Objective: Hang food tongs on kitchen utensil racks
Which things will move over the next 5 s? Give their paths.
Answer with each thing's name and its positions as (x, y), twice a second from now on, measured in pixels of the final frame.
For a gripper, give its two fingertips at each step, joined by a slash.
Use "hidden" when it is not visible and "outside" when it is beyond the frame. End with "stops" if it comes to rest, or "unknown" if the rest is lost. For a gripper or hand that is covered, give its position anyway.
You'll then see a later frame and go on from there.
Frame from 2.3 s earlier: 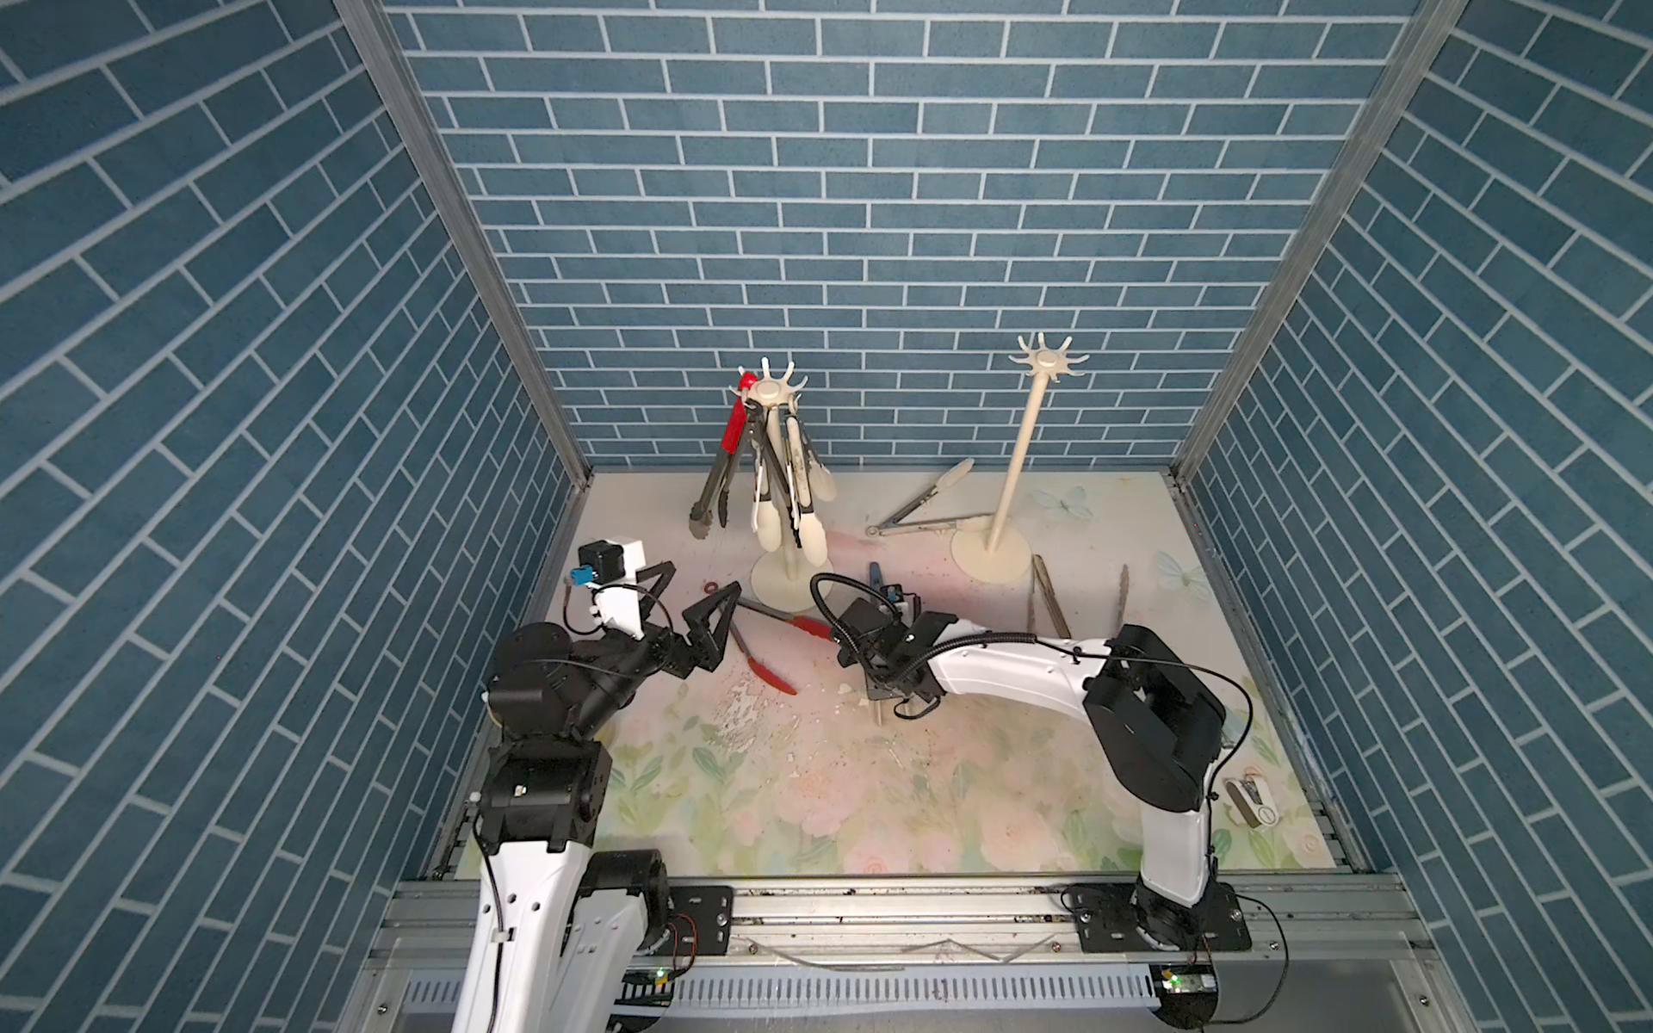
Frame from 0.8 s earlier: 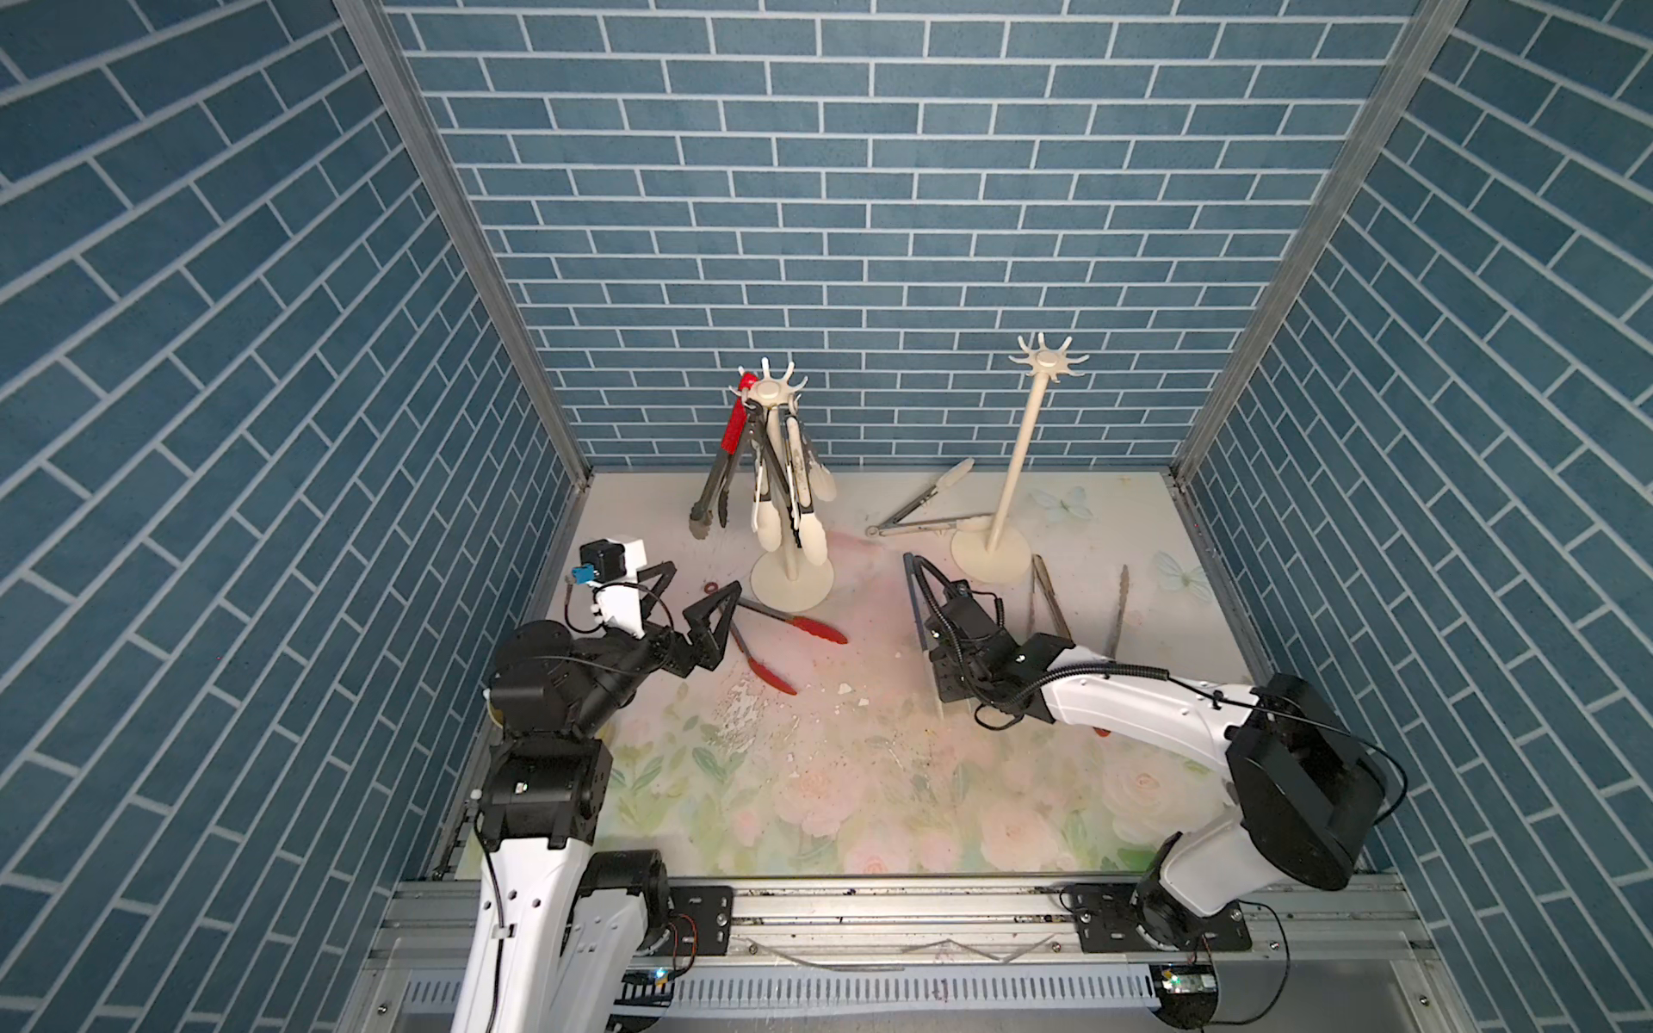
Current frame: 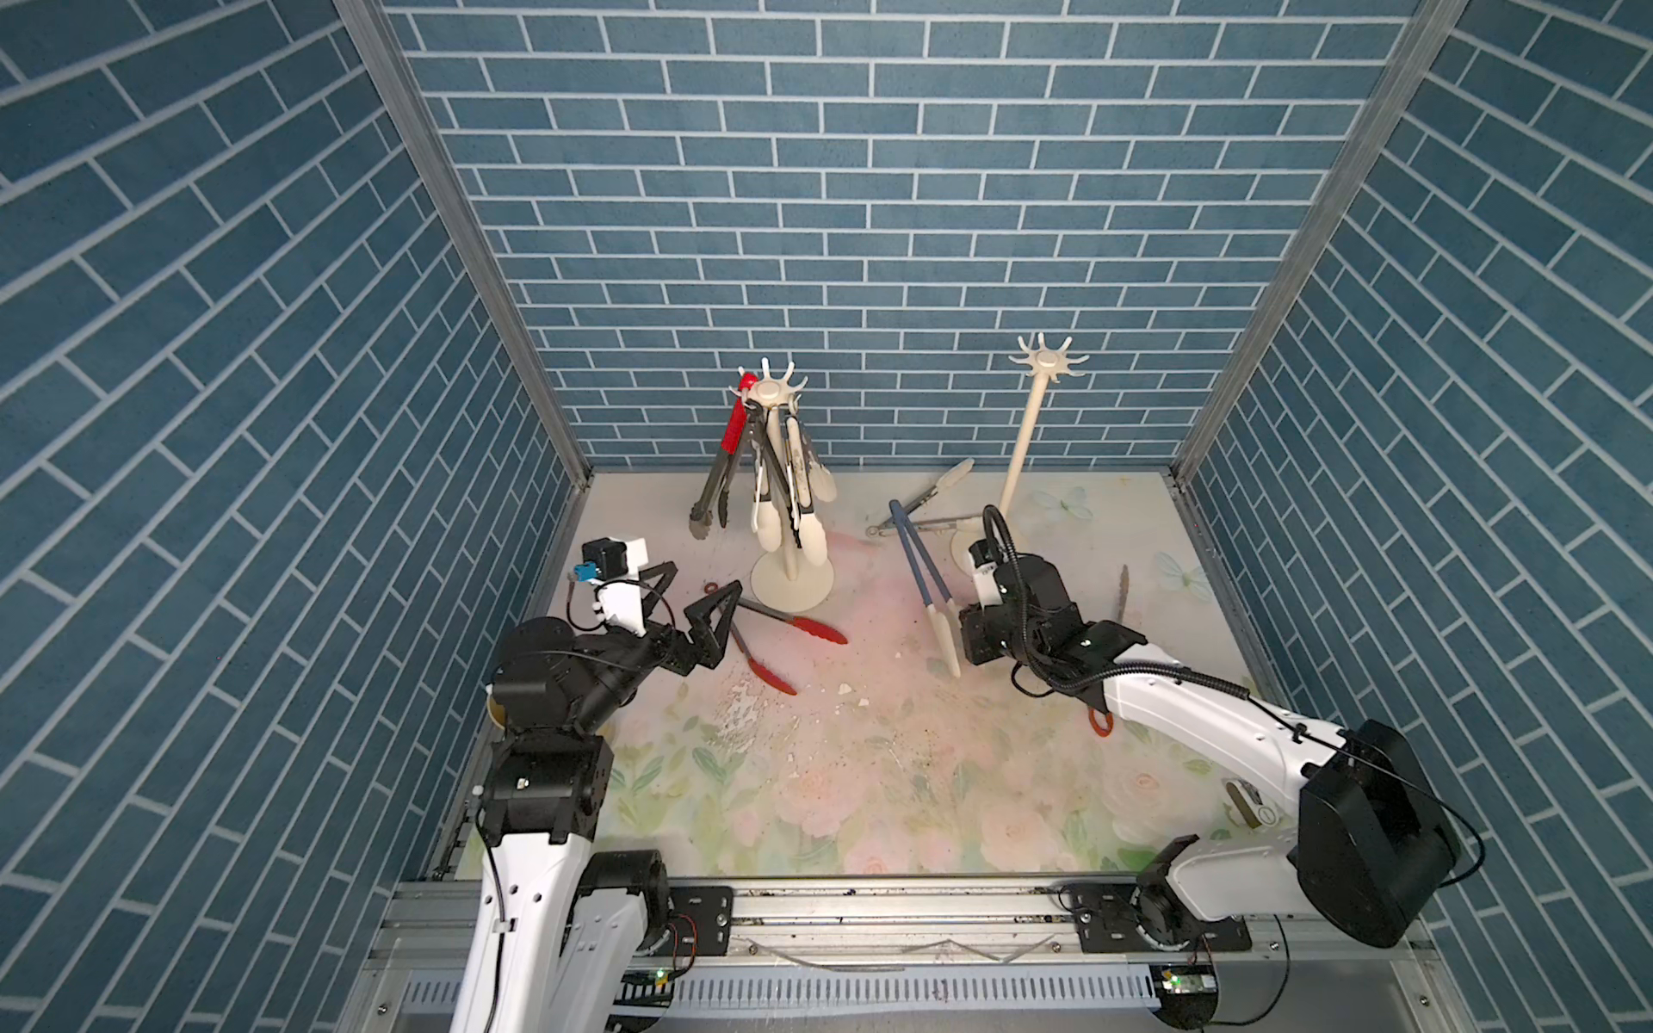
blue tongs with cream tips: (927, 586) (912, 537) (894, 493) (877, 462) (865, 445) (855, 439) (859, 430) (853, 439) (855, 445) (858, 452) (833, 449)
robot's right gripper: (962, 614)/(967, 613) (951, 561)/(955, 559) (939, 521)/(943, 518) (929, 487)/(932, 485) (910, 463)/(912, 460) (905, 467)/(907, 465) (905, 457)/(907, 454) (900, 467)/(902, 465) stops

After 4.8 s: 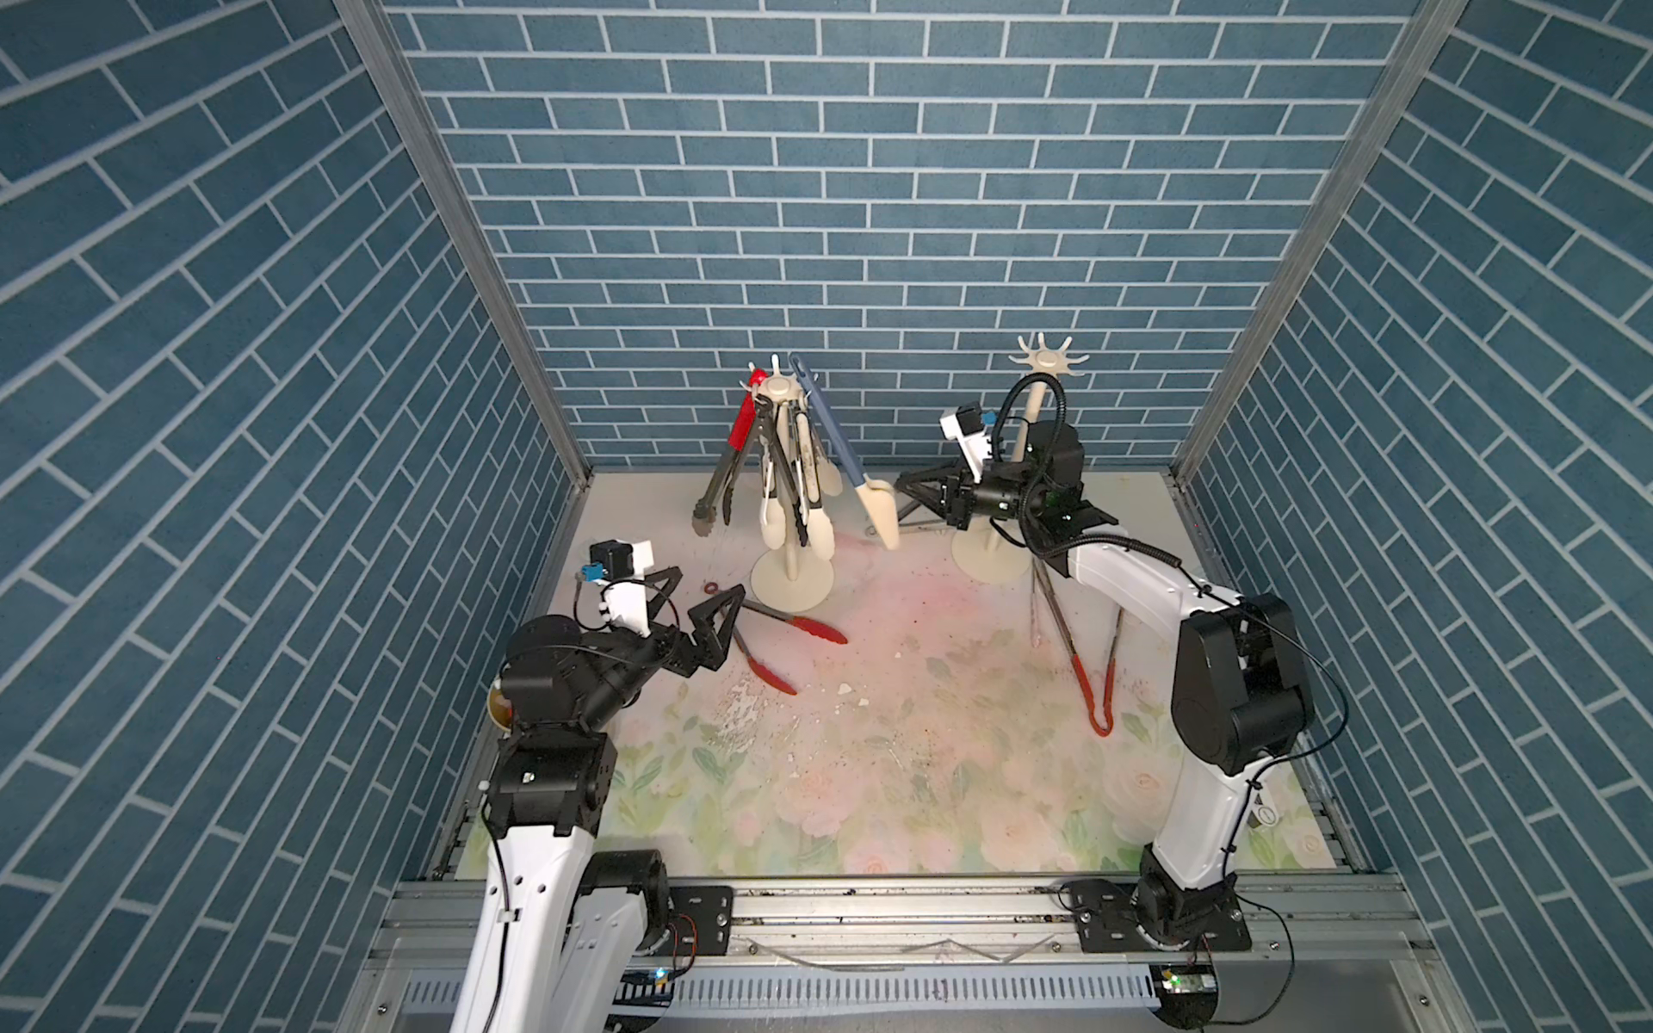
blue tongs with cream tips: (847, 457) (811, 436) stops
robot's left gripper: (682, 571)/(743, 589) (682, 571)/(743, 589) (682, 568)/(743, 587) (695, 553)/(752, 572) (773, 514)/(827, 561) (817, 518)/(859, 581) (812, 533)/(854, 598) stops
robot's right gripper: (899, 482)/(902, 477) (899, 482)/(905, 473) (935, 481)/(956, 465) (996, 502)/(1035, 487) (1044, 543)/(1092, 531) (1031, 608)/(1069, 595) (971, 620)/(1001, 599) (938, 585)/(963, 561) (931, 558)/(951, 536) stops

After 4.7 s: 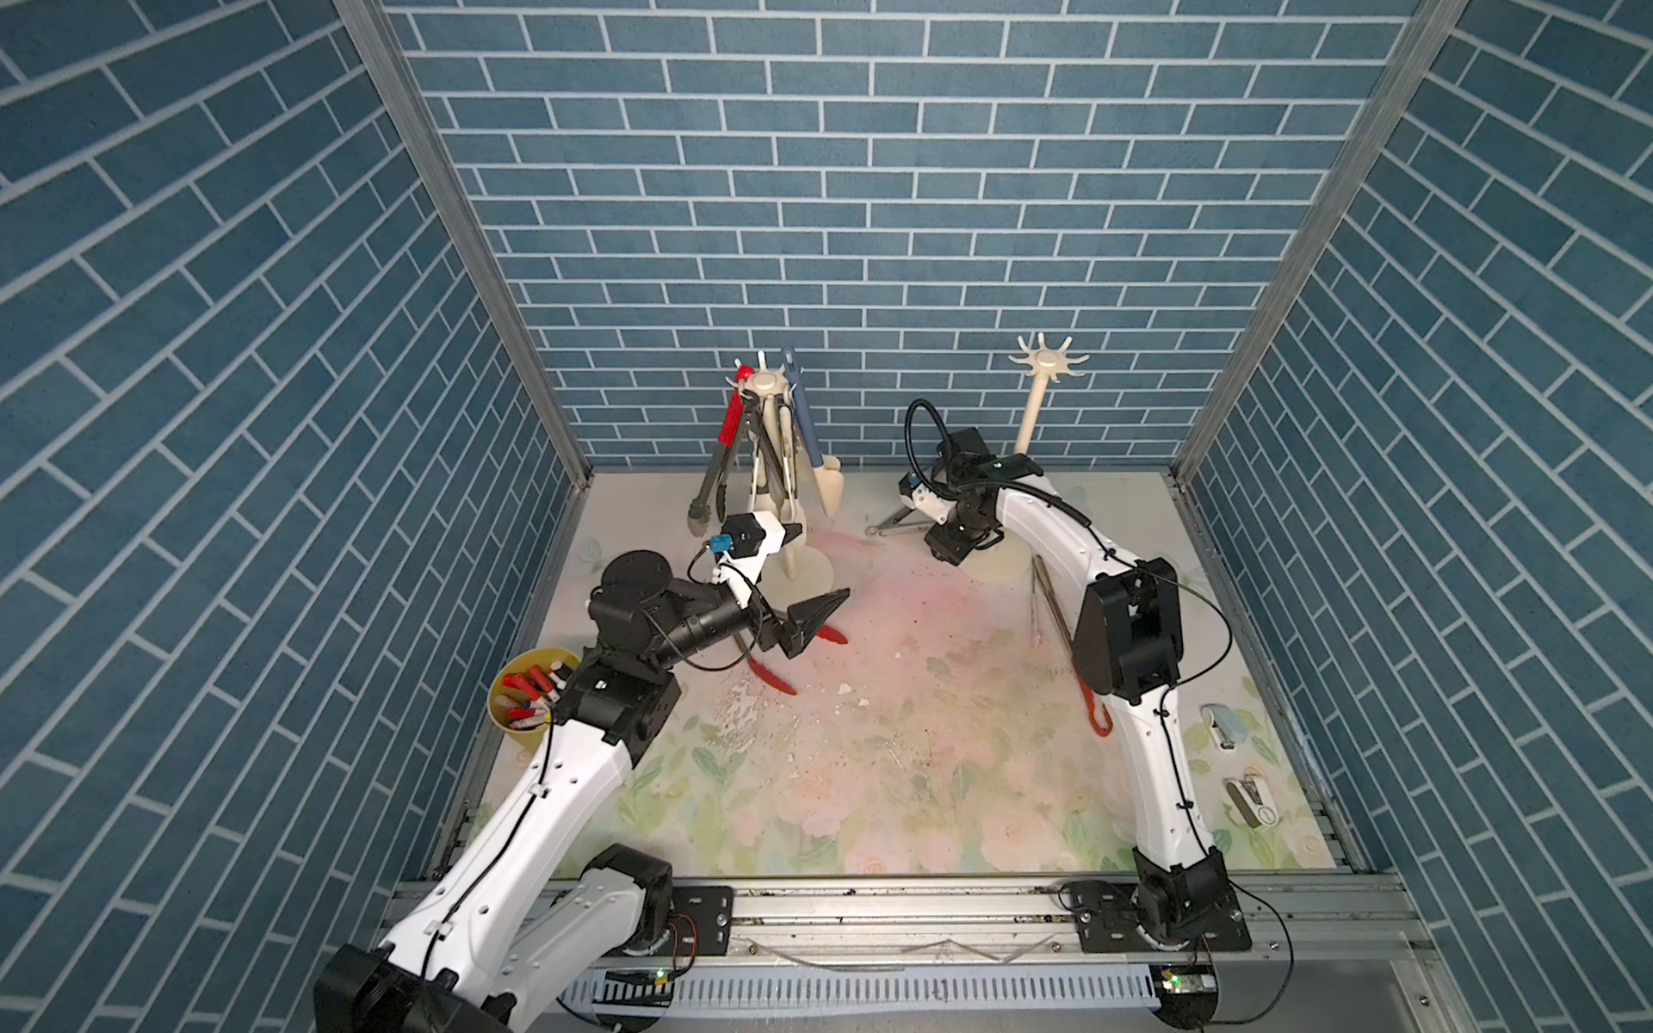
steel tongs with cream tips: (930, 509) (930, 509) (928, 508) (926, 507) (925, 506) (916, 508) (909, 529) (902, 555) (902, 578) (930, 589) (958, 600)
robot's right gripper: (936, 555)/(955, 532) (938, 541)/(955, 518) (945, 539)/(963, 514) (949, 534)/(957, 522) (948, 530)/(951, 527) (936, 537)/(939, 534) (905, 540)/(909, 538) (912, 567)/(916, 565) (910, 619)/(914, 617) (931, 639)/(934, 636) (961, 648)/(965, 645)

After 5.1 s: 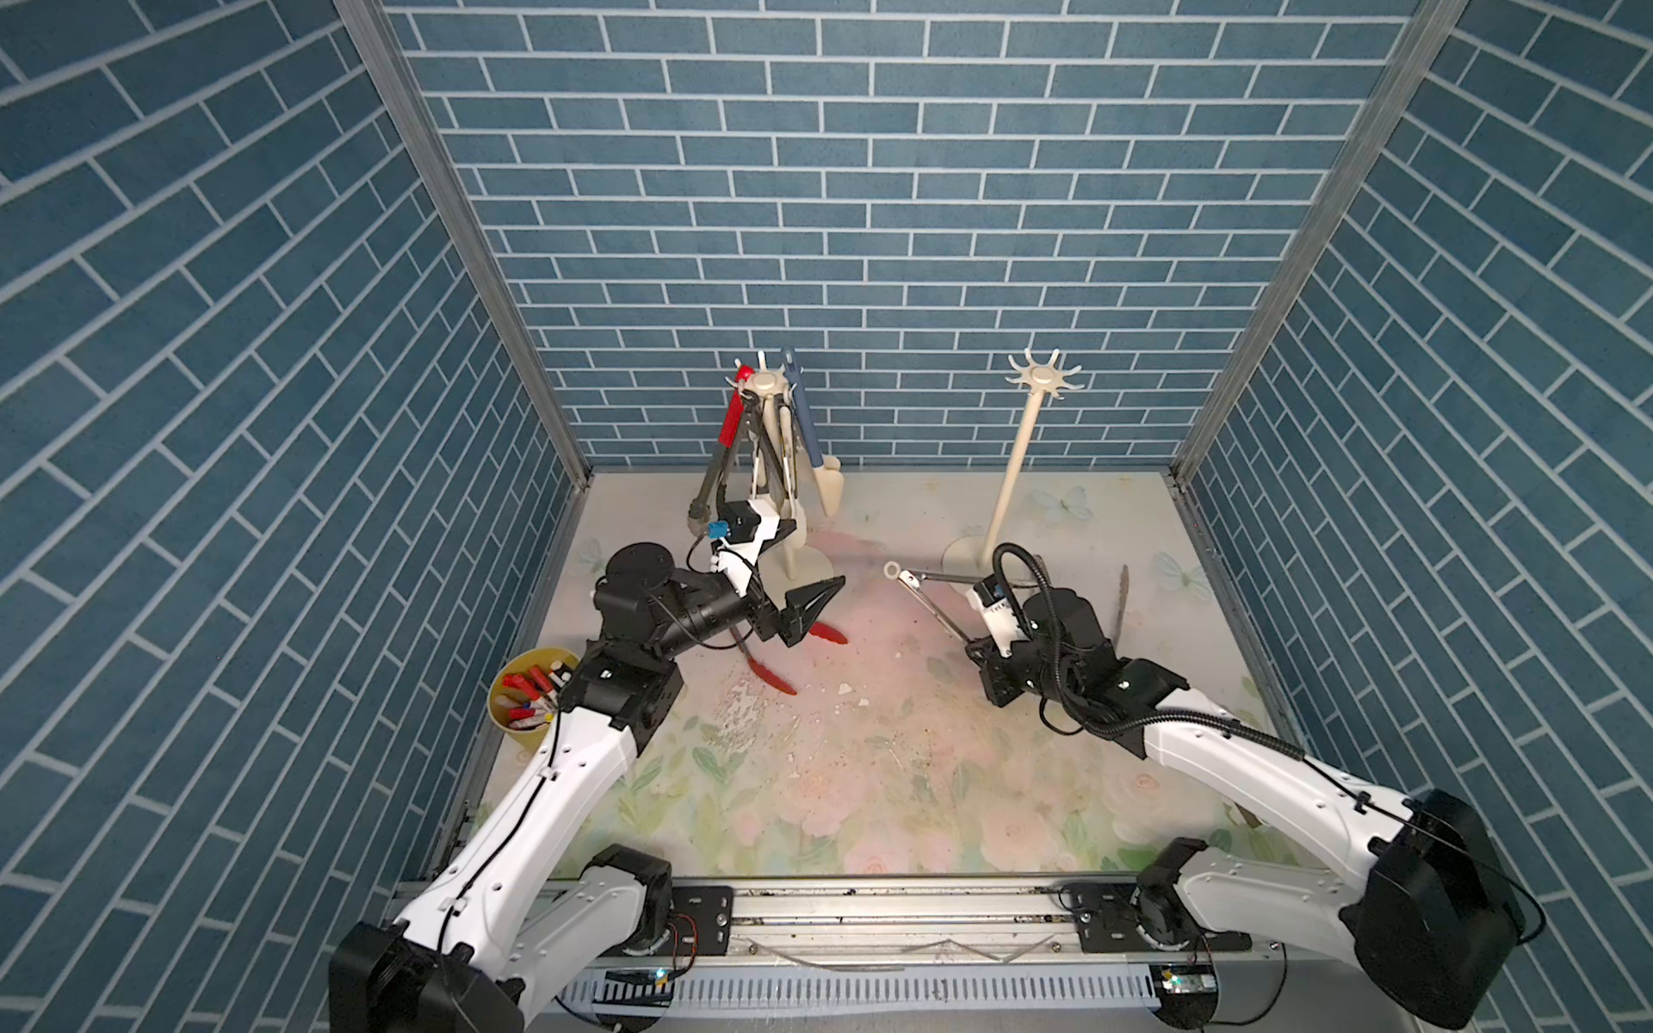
steel tongs with cream tips: (963, 602) (1007, 590) (1041, 564) (1075, 528) (1111, 491) (1118, 473) (1113, 462) (1104, 460) (1091, 461) (1064, 467) (1018, 467)
robot's right gripper: (967, 650)/(972, 647) (1001, 636)/(1006, 634) (1025, 619)/(1031, 616) (1057, 582)/(1064, 581) (1090, 548)/(1096, 547) (1096, 529)/(1103, 529) (1089, 518)/(1095, 519) (1076, 517)/(1082, 517) (1071, 511)/(1077, 512) (1059, 515)/(1082, 518) (1055, 541)/(1102, 547)

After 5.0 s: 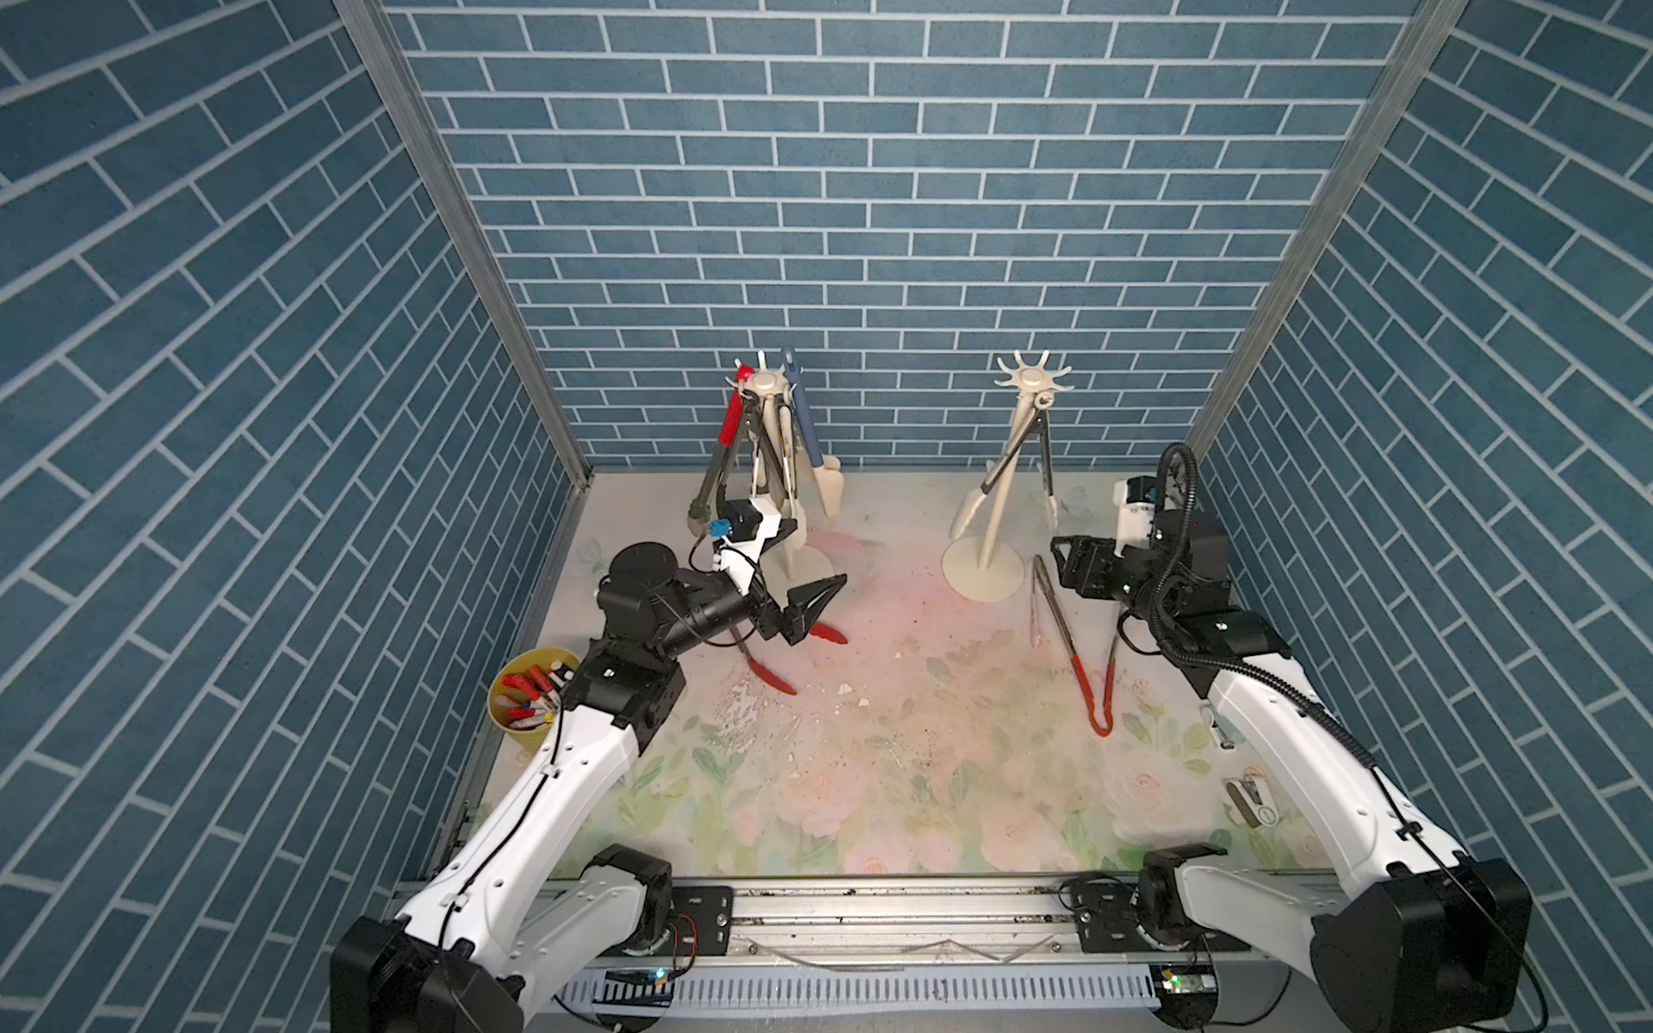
long red-handled tongs: (1087, 646) (1087, 646) (1087, 646) (1087, 646) (1087, 646) (1092, 643) (1088, 643) (1043, 655) (1001, 677) (957, 702) (938, 697)
robot's left gripper: (798, 524)/(844, 577) (798, 524)/(844, 577) (798, 524)/(845, 578) (799, 525)/(846, 579) (800, 526)/(847, 580) (800, 527)/(847, 581) (800, 527)/(847, 581) (802, 529)/(849, 583) (829, 553)/(870, 612) (850, 577)/(883, 644) (850, 608)/(879, 681)
robot's right gripper: (1055, 541)/(1102, 547) (1060, 599)/(1109, 607) (1055, 649)/(1090, 655) (1055, 666)/(1083, 671) (1058, 669)/(1081, 672) (1070, 675)/(1075, 675) (1073, 664)/(1077, 665) (1035, 687)/(1039, 686) (1007, 713)/(1010, 710) (988, 739)/(988, 735) (969, 736)/(969, 732)

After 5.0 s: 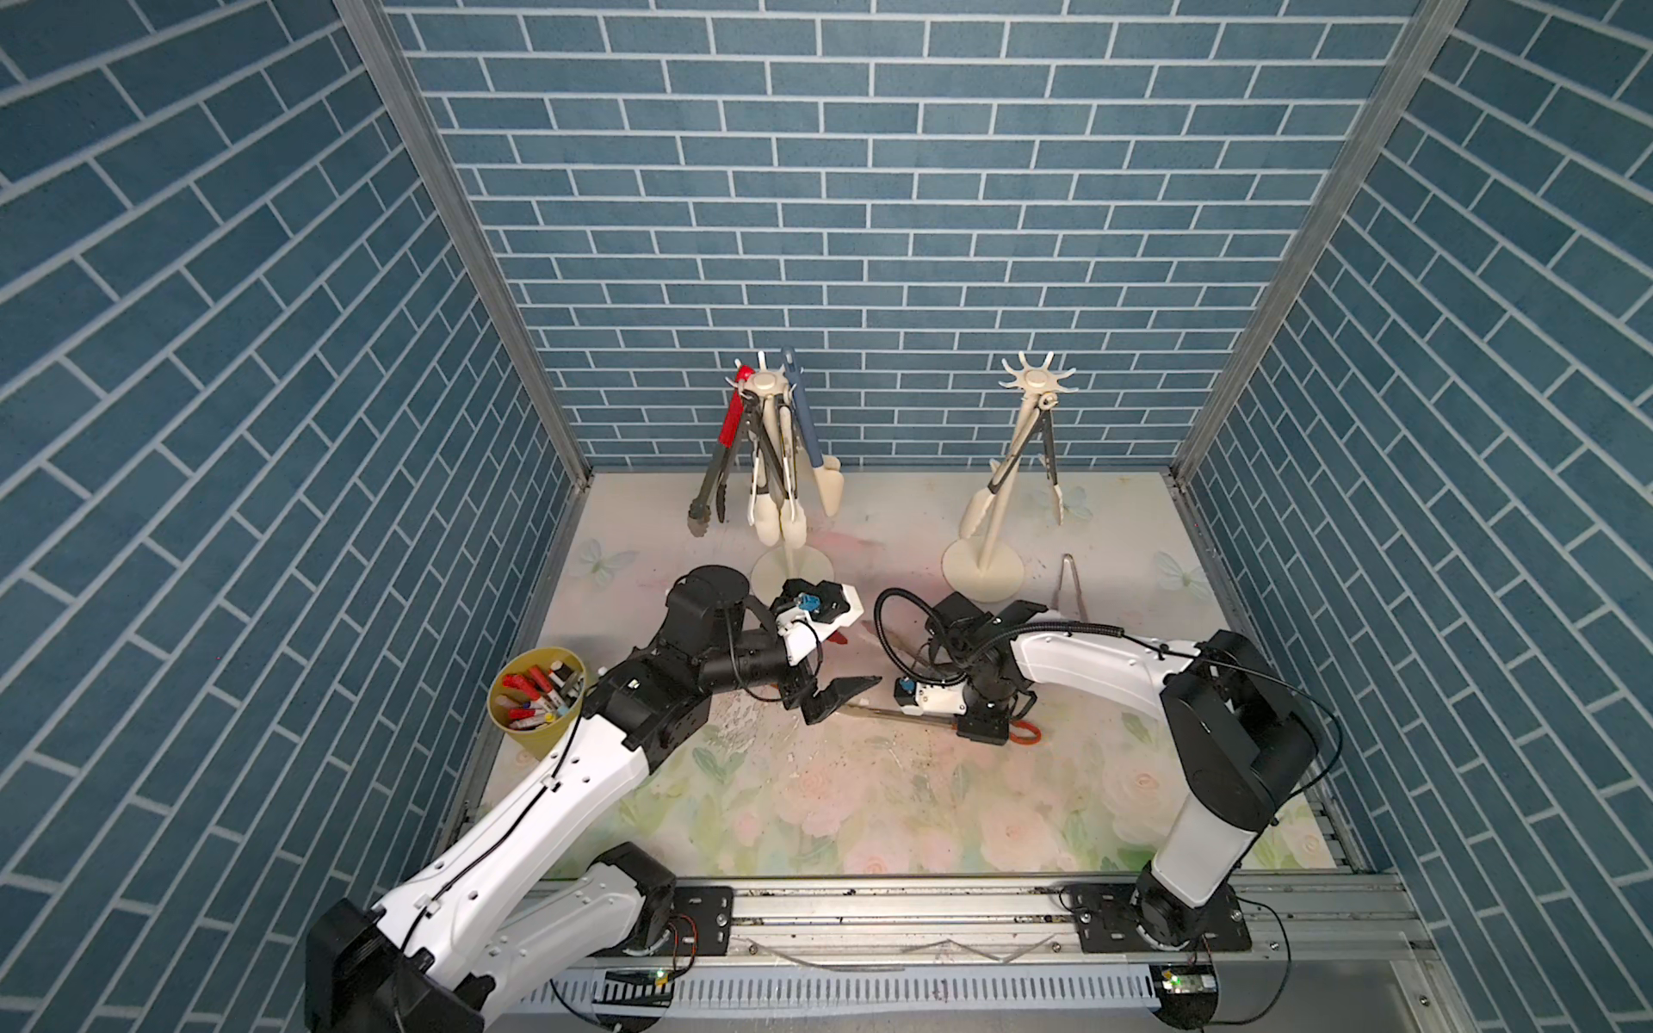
robot's left gripper: (850, 605)/(879, 679) (865, 627)/(889, 700) (878, 612)/(901, 684) (906, 641)/(917, 714) (925, 687)/(924, 750) (932, 714)/(926, 765) (927, 718)/(924, 754) (927, 721)/(926, 743) (922, 730)/(922, 736) (928, 726)/(928, 730) (953, 703)/(954, 707)
robot's right gripper: (969, 736)/(969, 732) (962, 759)/(963, 707) (957, 745)/(976, 677) (995, 709)/(1045, 654) (1017, 699)/(1079, 669) (1036, 700)/(1102, 684) (1041, 705)/(1107, 692) (1042, 708)/(1109, 695) (1045, 708)/(1111, 695) stops

